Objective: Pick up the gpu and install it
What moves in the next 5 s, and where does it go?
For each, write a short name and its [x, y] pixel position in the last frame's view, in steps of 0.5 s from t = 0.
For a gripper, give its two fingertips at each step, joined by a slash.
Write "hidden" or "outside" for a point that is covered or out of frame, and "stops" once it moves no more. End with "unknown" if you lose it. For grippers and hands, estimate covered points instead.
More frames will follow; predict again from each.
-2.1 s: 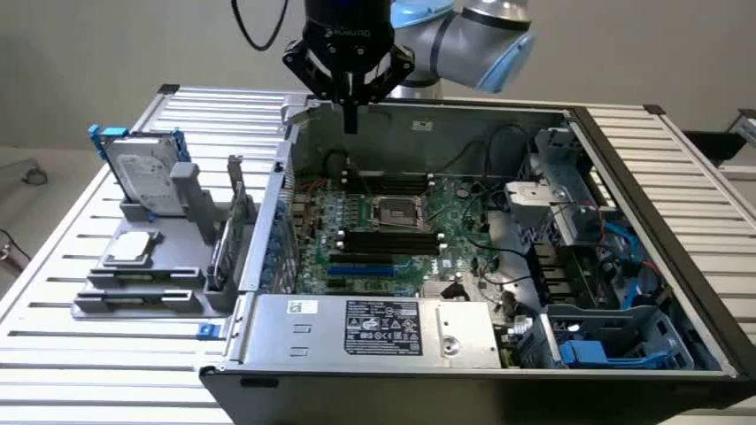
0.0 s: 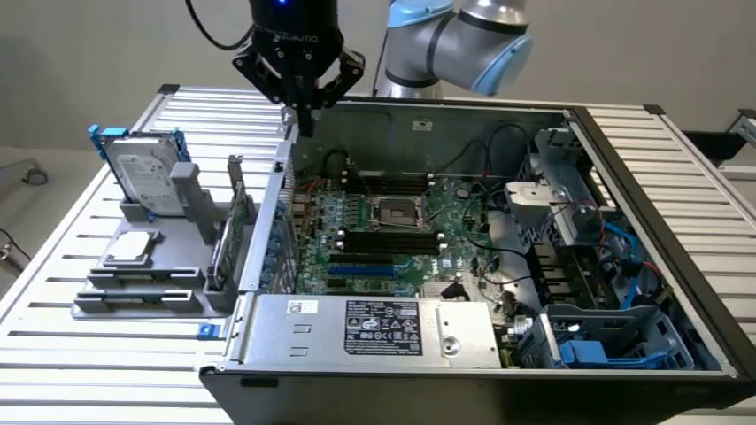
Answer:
gripper: [307, 131]/[306, 131] [290, 135]/[289, 135] [278, 137]/[277, 137] [269, 140]/[268, 140] [259, 142]/[258, 142] [246, 145]/[246, 145] [232, 148]/[231, 148] [218, 153]/[217, 153] [211, 155]/[210, 155] stops

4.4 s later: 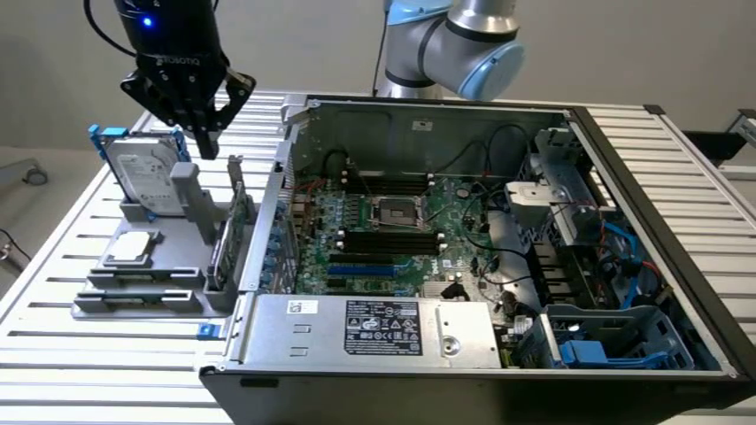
gripper: [211, 155]/[210, 155] [211, 155]/[210, 155] [214, 155]/[207, 155] [222, 157]/[199, 156] [227, 163]/[198, 162] [228, 169]/[200, 168] [230, 175]/[202, 175] [232, 181]/[204, 181] [233, 187]/[206, 188] [234, 193]/[206, 193] [235, 198]/[208, 199]

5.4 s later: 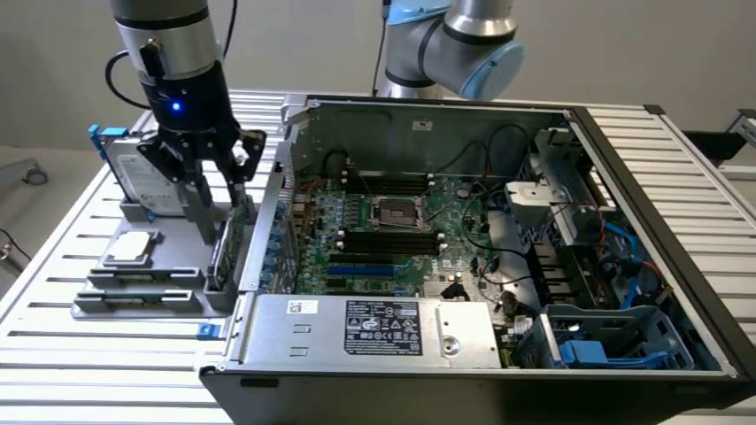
gripper: [235, 202]/[209, 203] [234, 207]/[207, 208] [233, 212]/[207, 213] [235, 213]/[210, 214] [235, 221]/[209, 223] [236, 225]/[211, 227] [237, 229]/[212, 230] [237, 229]/[213, 230] stops

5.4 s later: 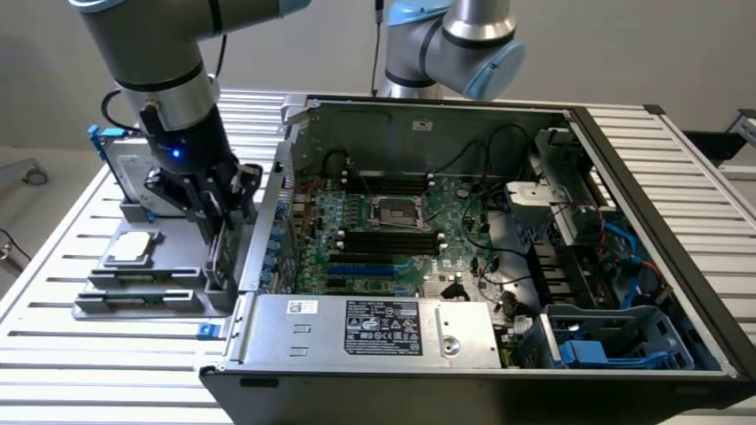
graphics card: [226, 233] [224, 226] [222, 218] [219, 208] [215, 197] [210, 184] [218, 169] [226, 154] [234, 139] [247, 130] [264, 125]
gripper: [230, 224]/[218, 225] [228, 217]/[215, 217] [226, 209]/[213, 209] [223, 198]/[210, 199] [219, 185]/[205, 186] [214, 171]/[200, 171] [210, 156]/[195, 156] [220, 140]/[205, 140] [237, 123]/[221, 123] [253, 106]/[237, 106] [271, 97]/[254, 97]

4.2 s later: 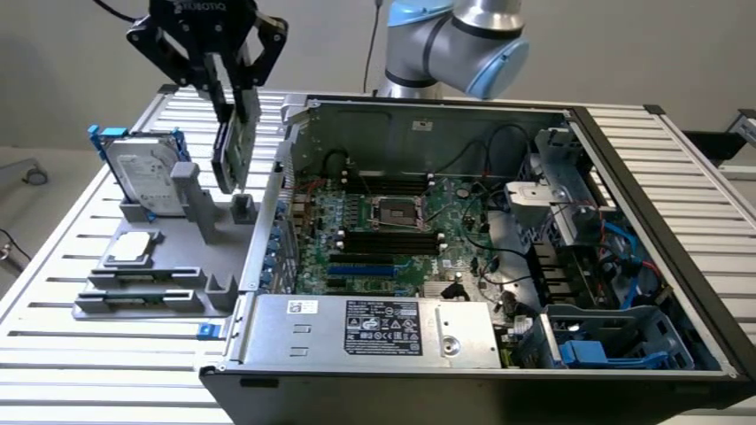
graphics card: [237, 133] [254, 128] [270, 123] [289, 122] [313, 128] [337, 135] [360, 142] [377, 150] [391, 156] stops
gripper: [243, 116]/[227, 116] [260, 100]/[243, 100] [279, 97]/[262, 97] [300, 99]/[283, 99] [322, 103]/[306, 103] [345, 110]/[328, 109] [366, 118]/[350, 117] [385, 125]/[369, 125] [398, 133]/[383, 132] stops

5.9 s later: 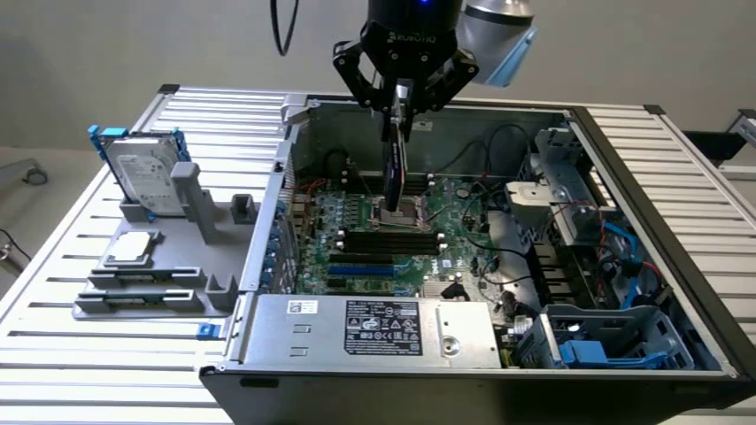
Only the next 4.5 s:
gripper: [400, 135]/[385, 135] [400, 136]/[385, 135] [400, 138]/[385, 138] [399, 140]/[385, 141] [398, 143]/[384, 145] [397, 145]/[383, 148] [396, 147]/[383, 151] [395, 149]/[383, 154] stops

